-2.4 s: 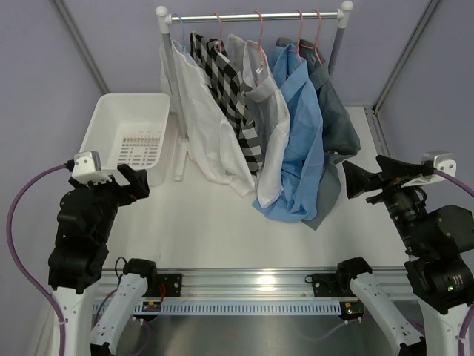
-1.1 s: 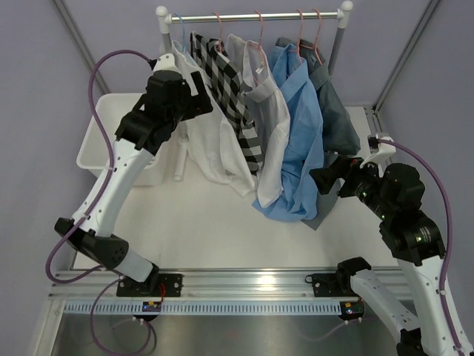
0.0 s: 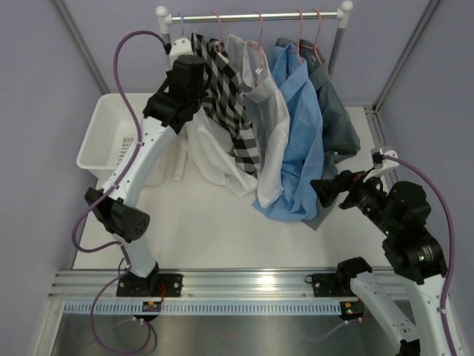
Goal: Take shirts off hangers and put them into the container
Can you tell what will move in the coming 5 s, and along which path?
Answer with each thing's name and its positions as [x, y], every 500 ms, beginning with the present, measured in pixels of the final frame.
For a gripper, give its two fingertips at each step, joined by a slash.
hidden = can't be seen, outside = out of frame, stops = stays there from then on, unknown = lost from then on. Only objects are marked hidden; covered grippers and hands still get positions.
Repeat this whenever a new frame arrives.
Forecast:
white shirt: [207, 132] [197, 153] [187, 173] [159, 191] [170, 196] [195, 220] [193, 221] [194, 220] [194, 220] [198, 221] [199, 222]
blue hanger: [185, 68] [170, 91] [155, 113] [140, 110] [168, 134] [222, 164] [222, 164] [223, 164] [224, 164] [229, 163] [233, 162]
robot's left gripper: [191, 85]/[192, 85] [181, 90]/[182, 90] [166, 142]/[167, 142] [139, 141]/[140, 142] [159, 164]/[160, 164] [210, 183]/[210, 184] [208, 184]/[209, 185] [211, 185]/[211, 185] [211, 185]/[211, 185] [192, 166]/[212, 177] [192, 152]/[213, 150]
robot's right gripper: [312, 180]/[336, 175] [313, 181]/[337, 176] [314, 182]/[338, 176] [307, 169]/[331, 162] [304, 157]/[328, 151] [260, 162]/[282, 151] [223, 169]/[244, 158] [218, 155]/[236, 144] [218, 150]/[222, 147] [231, 140]/[235, 139] [234, 143]/[238, 142]

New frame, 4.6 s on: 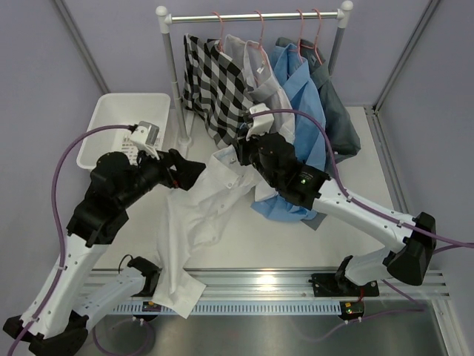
white shirt: [200, 221] [198, 222] [197, 222] [197, 222] [199, 221] [199, 221] [201, 221] [204, 221] [209, 221] [212, 219] [215, 217]
blue hanger: [230, 162] [233, 162] [234, 162] [236, 162] [240, 163] [236, 163] [239, 161] [244, 163] [246, 164] [246, 161] [245, 159]
robot's left gripper: [182, 156]/[205, 164] [200, 155]/[221, 153] [210, 157]/[215, 156] [207, 156]/[207, 156] [183, 168]/[183, 168] [192, 171]/[193, 171] [180, 177]/[180, 177] [180, 177]/[181, 177] [179, 179]/[179, 179] [178, 174]/[179, 174] [181, 171]/[182, 171]
robot's right gripper: [235, 139]/[238, 138] [234, 142]/[238, 141] [235, 142]/[238, 141] [238, 144]/[241, 143] [247, 145]/[251, 144] [242, 146]/[246, 145] [251, 142]/[255, 141] [256, 145]/[260, 145] [259, 147]/[263, 147] [262, 144]/[266, 144] [264, 137]/[268, 136]

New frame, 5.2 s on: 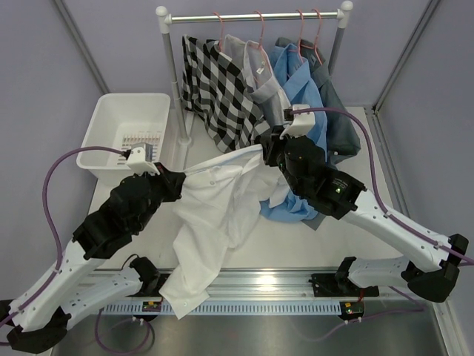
white shirt: [216, 216] [223, 214] [222, 217] [219, 221] [218, 220] [218, 220] [218, 221] [218, 221] [219, 220] [217, 226] [215, 230]
blue hanger: [245, 157] [247, 155] [245, 162] [236, 172] [231, 173] [229, 175] [225, 178] [222, 179] [211, 180] [180, 152] [167, 115]
robot's left gripper: [181, 174]/[181, 174] [180, 177]/[188, 176] [152, 174]/[180, 176] [171, 167]/[197, 178] [208, 177]/[222, 185] [216, 185]/[216, 185] [206, 189]/[206, 189] [203, 189]/[204, 189] [191, 192]/[192, 193] [160, 188]/[160, 188] [163, 137]/[163, 137]
robot's right gripper: [267, 136]/[270, 136] [274, 133]/[277, 133] [265, 144]/[269, 144] [252, 148]/[255, 148] [246, 147]/[249, 146] [242, 146]/[245, 145] [240, 157]/[261, 147] [235, 169]/[250, 164] [259, 168]/[259, 168] [276, 182]/[276, 182] [254, 204]/[254, 204]

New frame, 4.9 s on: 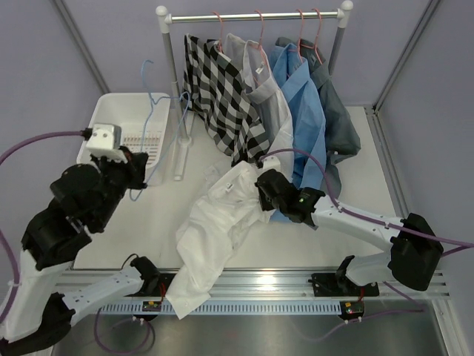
white shirt: [216, 230] [214, 231] [213, 231] [213, 231] [213, 231] [213, 231] [213, 231] [213, 231] [213, 232] [194, 222] [160, 192]
blue hanger: [156, 130] [185, 85] [180, 69] [183, 70] [186, 73] stops
robot's left gripper: [147, 154]/[147, 154] [179, 104]/[179, 104] [172, 84]/[173, 84] [180, 88]/[181, 88] [167, 102]/[195, 100] [164, 132]/[193, 134] [209, 194]/[234, 199] [209, 211]/[233, 214] [216, 215]/[217, 215] [184, 189]/[185, 189] [131, 162]/[131, 162]
robot's right gripper: [262, 197]/[262, 197] [236, 215]/[240, 212] [235, 213]/[255, 199] [246, 207]/[269, 193] [253, 205]/[276, 192] [260, 201]/[284, 189] [266, 203]/[291, 191] [267, 205]/[292, 194] [267, 206]/[292, 194] [270, 203]/[296, 192] [276, 192]/[303, 179]

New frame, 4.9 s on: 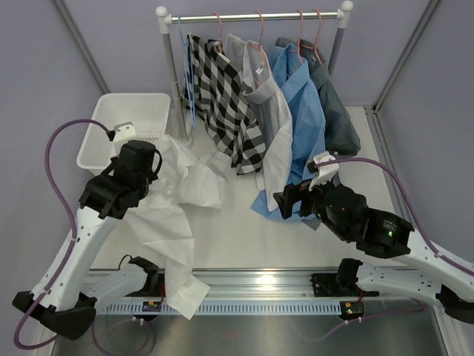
white shirt: [169, 206] [124, 138] [121, 115] [140, 145] [139, 145] [139, 145] [139, 145] [139, 145] [139, 145] [137, 144] [132, 141]
robot's left gripper: [141, 169]/[141, 169] [76, 86]/[77, 86] [70, 59]/[71, 59] [109, 131]/[129, 127] [91, 112]/[120, 96] [161, 181]/[184, 171] [168, 196]/[184, 187] [173, 191]/[185, 184] [178, 188]/[180, 188] [175, 175]/[175, 175] [91, 114]/[91, 114]
robot's right gripper: [275, 193]/[302, 181] [277, 191]/[304, 178] [278, 190]/[306, 177] [278, 195]/[305, 182] [280, 196]/[307, 183] [284, 203]/[310, 191] [283, 205]/[308, 194] stops

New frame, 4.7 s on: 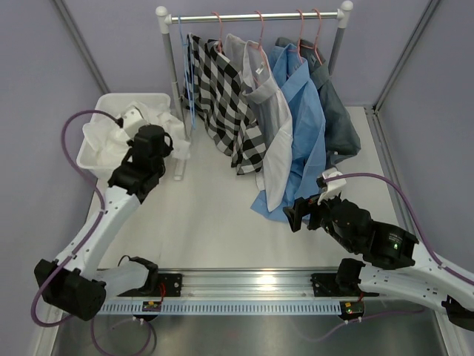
robot's left gripper: [158, 141]/[158, 141] [80, 118]/[80, 118] [114, 134]/[114, 134] [115, 140]/[132, 134] [89, 142]/[116, 124] [116, 190]/[141, 177] [116, 188]/[141, 176] [115, 186]/[136, 176] [123, 185]/[124, 185] [109, 161]/[109, 161] [118, 111]/[118, 111]

